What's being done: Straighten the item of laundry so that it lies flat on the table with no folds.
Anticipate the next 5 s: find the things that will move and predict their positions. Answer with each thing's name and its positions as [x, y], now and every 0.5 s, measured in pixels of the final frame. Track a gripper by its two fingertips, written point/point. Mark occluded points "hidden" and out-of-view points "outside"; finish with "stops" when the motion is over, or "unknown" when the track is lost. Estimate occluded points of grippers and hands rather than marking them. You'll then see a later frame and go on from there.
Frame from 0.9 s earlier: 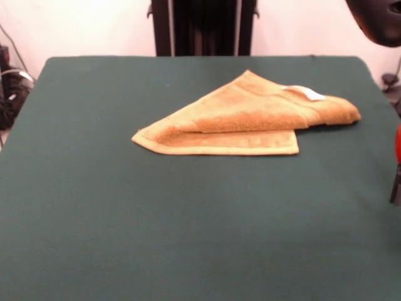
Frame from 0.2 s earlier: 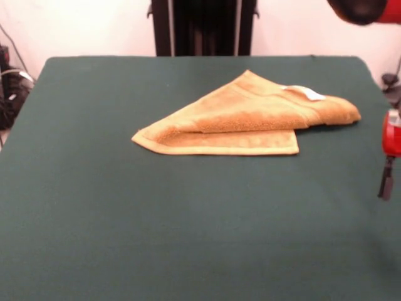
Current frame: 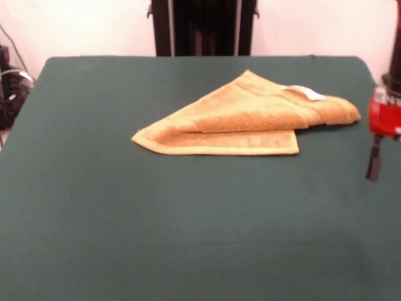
gripper: outside/[387, 185] [361, 127]/[326, 120] [327, 101]/[295, 95] [341, 107]/[310, 104] [334, 112]/[304, 111] [274, 136]/[247, 133] [278, 151]/[252, 150] [321, 159]/[296, 160] [343, 158]/[316, 161] [331, 150]/[304, 154] [322, 140]/[295, 144]

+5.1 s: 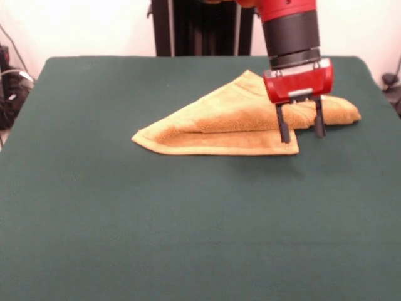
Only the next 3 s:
gripper: [319, 138]/[293, 142] [288, 123]/[265, 124] [260, 86]/[239, 83] [285, 89]/[264, 87] [280, 104]/[259, 101] [264, 99]/[243, 97] [260, 89]/[239, 87]

